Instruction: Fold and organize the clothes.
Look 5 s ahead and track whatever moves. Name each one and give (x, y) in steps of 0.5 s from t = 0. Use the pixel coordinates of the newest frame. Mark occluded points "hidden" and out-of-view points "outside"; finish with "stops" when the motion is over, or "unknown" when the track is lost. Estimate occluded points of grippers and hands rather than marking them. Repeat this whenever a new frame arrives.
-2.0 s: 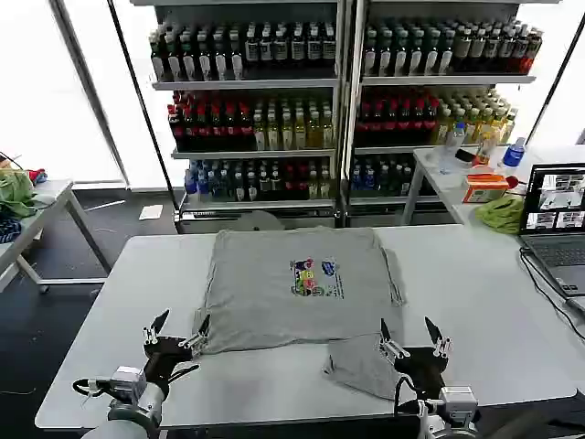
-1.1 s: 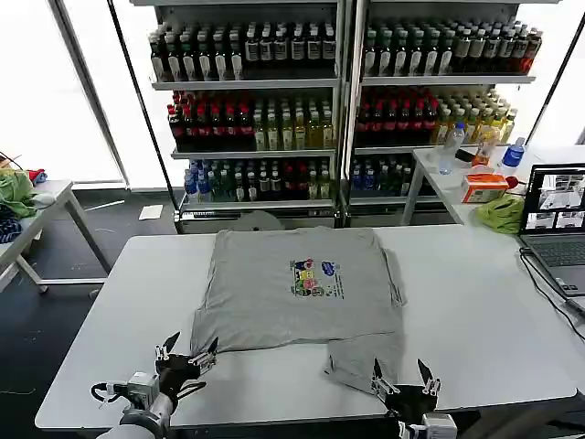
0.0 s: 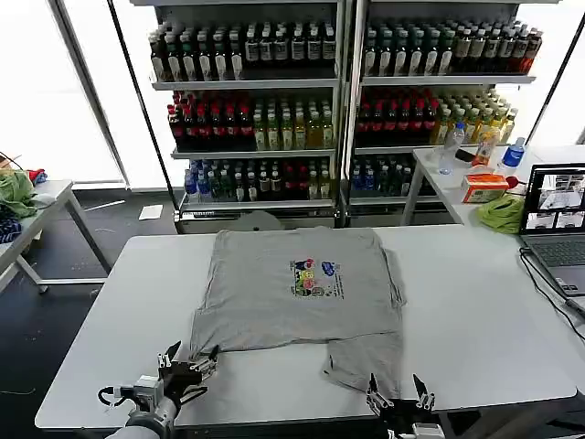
grey printed T-shirt: (303, 298) (303, 298) (303, 298) (303, 297) (302, 292) (301, 283) (300, 274) (300, 266) stops
robot's left gripper: (196, 349) (198, 353) (199, 355) (205, 351) (202, 328) (202, 302) (209, 281) (215, 272) (215, 272) (212, 273) (207, 276)
robot's right gripper: (395, 380) (390, 386) (388, 388) (391, 370) (395, 329) (395, 284) (390, 252) (385, 239) (380, 243) (370, 249) (380, 255)

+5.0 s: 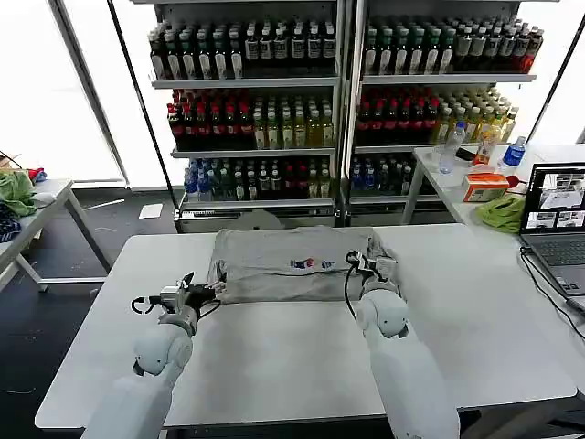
grey printed T-shirt: (301, 266) (301, 266) (301, 266) (301, 266) (301, 266) (301, 266) (301, 266) (302, 267) (303, 272) (304, 282) (304, 302)
robot's left gripper: (207, 276) (202, 282) (201, 295) (202, 296) (206, 295) (208, 297) (208, 299) (209, 304) (203, 304) (193, 317) (181, 344)
robot's right gripper: (380, 255) (401, 272) (406, 284) (402, 287) (402, 290) (398, 296) (398, 298) (398, 302) (405, 303) (414, 315) (425, 348)

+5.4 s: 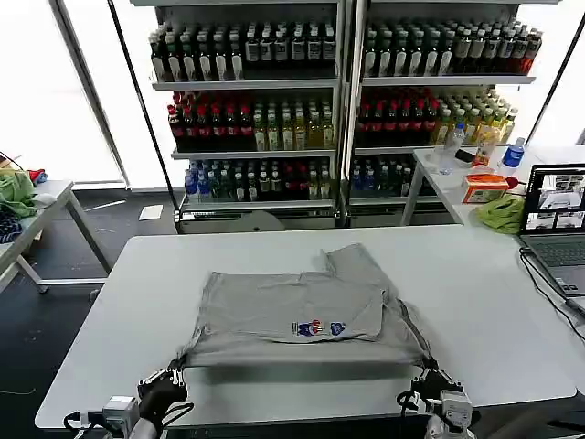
grey printed T-shirt: (304, 317) (306, 329) stops
robot's left gripper: (180, 363) (187, 387) (189, 380) (171, 324) (179, 274) (199, 256) (201, 267) (206, 280) (210, 284) stops
robot's right gripper: (433, 363) (433, 375) (444, 359) (455, 293) (435, 234) (403, 211) (381, 229) (374, 235) (370, 241) (366, 247) (365, 251)

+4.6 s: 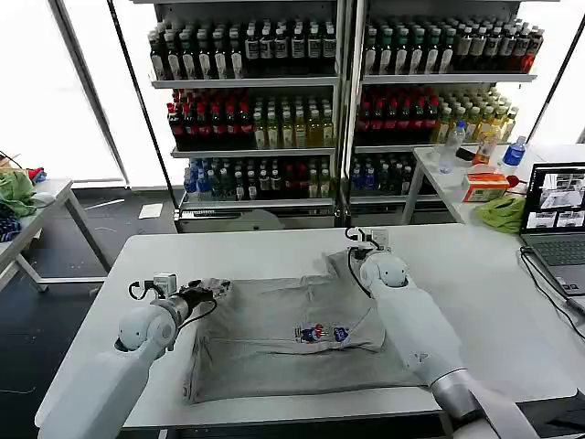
grey printed T-shirt: (308, 333) (308, 333) (308, 333) (308, 333) (308, 331) (308, 330) (308, 334) (309, 342) (310, 350) stops
robot's left gripper: (213, 283) (212, 286) (218, 291) (218, 290) (215, 282) (210, 274) (206, 285) (207, 312) (207, 332) stops
robot's right gripper: (365, 247) (365, 252) (366, 256) (366, 257) (376, 242) (380, 237) (384, 252) (390, 287) (403, 313) (412, 324) (413, 333)

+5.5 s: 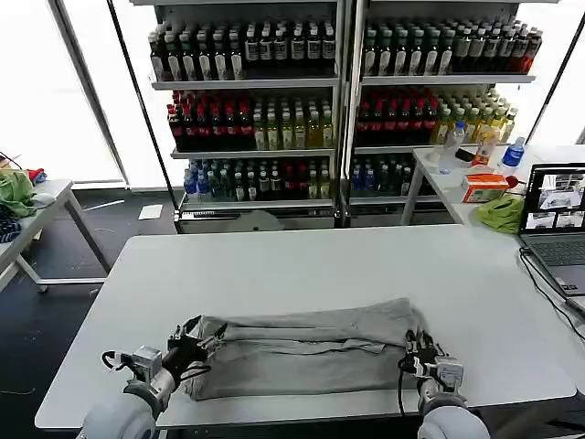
grey printed T-shirt: (310, 353) (310, 353) (310, 353) (300, 352) (252, 348) (204, 344) (147, 337) (100, 329) (135, 333) (143, 334) (147, 333)
robot's left gripper: (208, 325) (197, 328) (201, 342) (206, 345) (211, 346) (166, 335) outside (29, 282) (127, 303) (181, 311) (200, 316)
robot's right gripper: (421, 335) (433, 313) (433, 306) (434, 305) (435, 300) (433, 293) (432, 289) (438, 296) (444, 307) (444, 318) (443, 319)

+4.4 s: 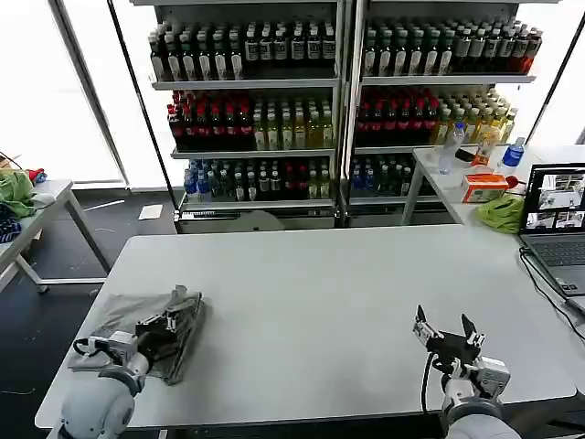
grey printed T-shirt: (143, 334) (147, 333) (148, 333) (148, 333) (148, 333) (148, 333) (148, 333) (151, 333) (147, 333) (111, 325) (93, 316)
robot's left gripper: (174, 310) (197, 314) (214, 302) (158, 283) (119, 296) (113, 314) (113, 322) (120, 327) (112, 326) (56, 303) (61, 293)
robot's right gripper: (444, 316) (444, 319) (441, 317) (435, 309) (431, 307) (433, 307) (435, 309) (435, 311) (433, 306) stops

